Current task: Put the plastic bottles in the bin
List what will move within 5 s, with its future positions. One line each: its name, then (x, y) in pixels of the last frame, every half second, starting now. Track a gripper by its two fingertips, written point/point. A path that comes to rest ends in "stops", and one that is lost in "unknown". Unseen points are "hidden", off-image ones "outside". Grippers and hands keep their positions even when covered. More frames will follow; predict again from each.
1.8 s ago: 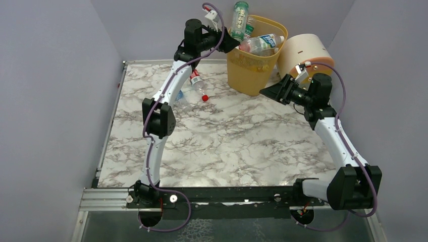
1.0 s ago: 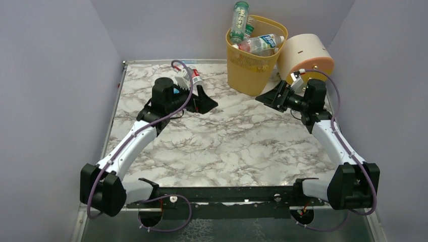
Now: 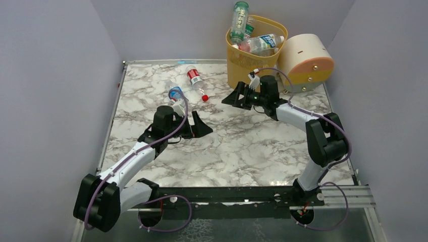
red-label plastic bottle: (197, 82) (197, 82) (197, 82) (197, 82) (197, 82) (197, 82) (198, 81) (201, 66) (207, 42) (233, 32) (260, 23)
left gripper: (213, 130)/(194, 111) (213, 130)/(194, 111) (213, 130)/(194, 111) (211, 130)/(192, 111) (205, 128)/(187, 110) (201, 127)/(184, 109) (200, 127)/(183, 109) (198, 124)/(180, 107) (197, 120)/(178, 104) stops
right gripper: (221, 102)/(241, 108) (220, 100)/(239, 106) (219, 98)/(237, 104) (214, 96)/(230, 102) (203, 95)/(216, 101) (198, 95)/(207, 101) (201, 96)/(207, 100) (207, 87)/(214, 94) (215, 71)/(226, 83) (238, 58)/(249, 69) (262, 46)/(272, 55)

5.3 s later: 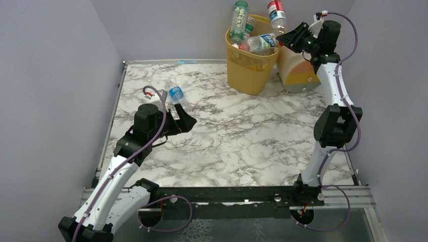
left gripper: (197, 120)/(178, 104) (198, 119)/(181, 101) (200, 117)/(185, 98) (201, 116)/(186, 97) (201, 115)/(186, 96) (201, 116)/(185, 97) (198, 119)/(184, 101) (195, 117)/(184, 100) (192, 99)/(181, 83) (191, 94)/(182, 81) (191, 98)/(183, 87)
right gripper: (276, 38)/(286, 46) (276, 33)/(285, 42) (275, 33)/(280, 42) (274, 33)/(278, 43) (273, 36)/(282, 44) (270, 43)/(283, 50) (256, 73)/(272, 81) (243, 97)/(262, 105) (239, 100)/(258, 107) stops

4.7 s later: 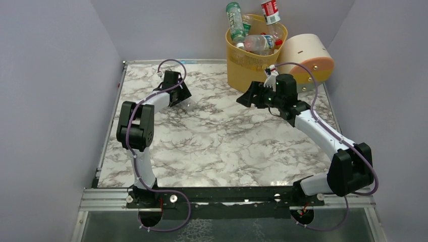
blue-label plastic bottle: (181, 97) hidden (204, 104) (213, 109) (221, 109) (227, 89) (233, 69) (242, 47) (264, 34) (278, 36) hidden
left gripper: (191, 96)/(183, 84) (191, 100)/(183, 88) (210, 108)/(197, 90) (218, 116)/(204, 99) (224, 123)/(209, 105) (222, 121)/(204, 105) (219, 119)/(200, 104) (217, 117)/(197, 103) (219, 118)/(201, 103) (219, 119)/(204, 104) (220, 119)/(205, 104)
right gripper: (236, 101)/(256, 108) (237, 102)/(257, 110) (232, 104)/(253, 111) (222, 104)/(238, 109) (215, 99)/(227, 104) (221, 78)/(233, 86) (228, 58)/(238, 68) (237, 35)/(247, 48) (262, 25)/(271, 34) (271, 29)/(279, 35) (268, 33)/(277, 39)

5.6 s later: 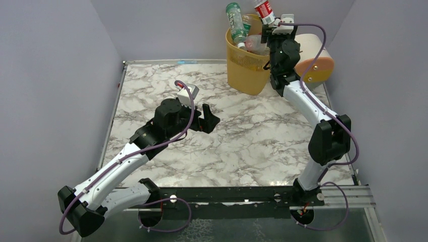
left gripper: (220, 119)/(205, 104) (219, 119)/(203, 104) (217, 119)/(199, 104) (215, 120)/(196, 105) (214, 120)/(194, 106) (213, 120)/(192, 107) (213, 120)/(191, 107) (212, 121)/(190, 108) (211, 122)/(189, 109) (213, 123)/(192, 109) (215, 124)/(194, 109)
right gripper: (262, 40)/(273, 44) (256, 39)/(270, 43) (251, 34)/(265, 39) (249, 34)/(262, 39) (248, 37)/(262, 40) (249, 39)/(263, 42) (249, 41)/(263, 44) (248, 45)/(262, 47) (247, 49)/(261, 51) (251, 52)/(264, 53) (254, 54)/(267, 56)

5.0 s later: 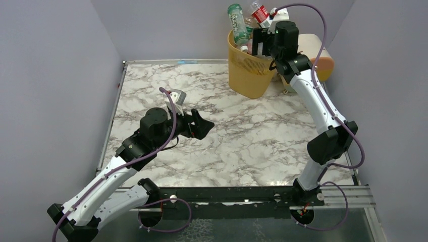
blue-label plastic bottle: hidden hidden hidden hidden (269, 72) (255, 107) (249, 127) (249, 127) (248, 128) stops
left gripper: (215, 124)/(194, 109) (215, 124)/(195, 108) (224, 123)/(206, 105) (236, 119)/(218, 101) (250, 115)/(232, 97) (253, 117)/(235, 99) (239, 129)/(220, 111) (225, 140)/(201, 122) (217, 151)/(194, 133) (219, 150)/(199, 132) (218, 150)/(198, 132)
right gripper: (253, 54)/(267, 55) (256, 57)/(270, 58) (256, 55)/(270, 57) (256, 60)/(269, 63) (257, 71)/(271, 73) (255, 82)/(270, 85) (250, 111)/(265, 112) (237, 135)/(252, 134) (232, 123)/(247, 122) (233, 124)/(247, 126) (235, 125)/(249, 129)

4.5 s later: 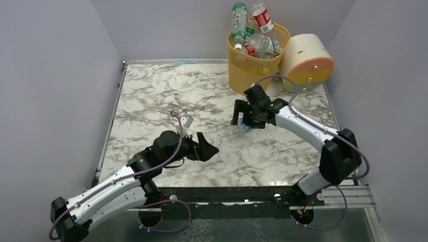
blue-label plastic bottle: (245, 126) (246, 127) (246, 128) (250, 110) (258, 71) (275, 42) (283, 27) (279, 32) (278, 38) stops
left gripper: (219, 150)/(199, 132) (218, 150)/(198, 132) (217, 150)/(196, 132) (219, 150)/(198, 132) (219, 149)/(199, 130) (220, 147)/(199, 128) (220, 145)/(199, 127) (220, 145)/(199, 126) (219, 145)/(199, 126) (217, 140)/(199, 123) (215, 133)/(199, 118)
right gripper: (233, 124)/(247, 126) (235, 125)/(249, 129) (238, 126)/(252, 132) (243, 111)/(256, 117) (250, 76)/(262, 85) (267, 44)/(278, 53) (276, 28)/(287, 37) (274, 28)/(287, 38) (277, 26)/(293, 39) (280, 41)/(297, 56) (281, 58)/(300, 74)

